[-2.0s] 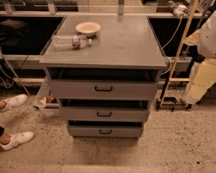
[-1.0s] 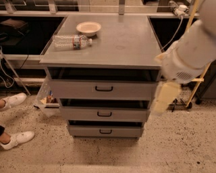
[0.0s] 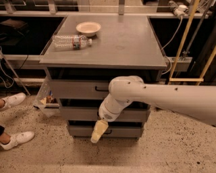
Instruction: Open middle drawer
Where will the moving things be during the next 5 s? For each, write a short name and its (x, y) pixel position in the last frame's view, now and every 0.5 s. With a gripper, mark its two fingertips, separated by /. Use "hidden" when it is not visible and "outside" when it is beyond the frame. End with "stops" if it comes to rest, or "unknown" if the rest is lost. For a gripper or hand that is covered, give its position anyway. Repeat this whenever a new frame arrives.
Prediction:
robot gripper: (102, 103)/(93, 142) (104, 100)/(97, 136) (105, 96)/(100, 131) (105, 96)/(102, 128) (103, 99)/(100, 132) (101, 103)/(99, 136) (108, 103)/(105, 135) (122, 99)/(119, 132) (125, 101)/(121, 131) (127, 102)/(122, 131) (125, 103)/(121, 132)

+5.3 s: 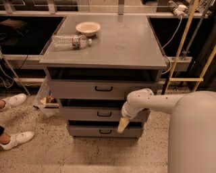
gray drawer with black handle: (104, 110) (104, 110) (104, 110) (104, 111) (104, 112) (104, 113) (104, 114) (104, 116) stops
robot gripper: (124, 104)/(119, 132) (126, 105)/(120, 132) (127, 105)/(120, 131) (125, 110)/(120, 126) (124, 113)/(121, 122) (124, 115)/(122, 120) (124, 117)/(122, 121) (125, 118)/(122, 124) (125, 118)/(123, 125) (125, 120)/(124, 126) (125, 121)/(124, 126)

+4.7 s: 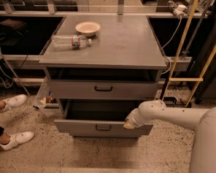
gray drawer with black handle: (104, 118) (104, 118) (104, 119) (104, 121) (104, 121) (104, 121) (103, 123) (103, 123) (103, 124) (103, 126) (103, 127)
robot gripper: (125, 121)/(124, 126) (125, 121)/(124, 126) (125, 123)/(124, 129) (125, 126)/(124, 132) (125, 127)/(124, 132) (125, 128)/(124, 133) (126, 130)/(125, 136) (126, 131)/(125, 137) (126, 133)/(125, 139) (126, 135)/(125, 141) (126, 138)/(125, 144)

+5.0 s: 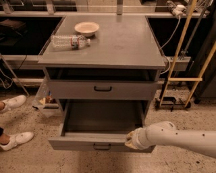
robot gripper: (126, 138)/(125, 144) (126, 146)/(125, 151) (125, 154)/(125, 157) (125, 165)/(124, 169) (125, 167)/(125, 171) (126, 163)/(125, 171) (130, 151)/(126, 172) (132, 139)/(127, 169) (129, 117)/(126, 158) (142, 91)/(134, 132) (156, 67)/(141, 115)

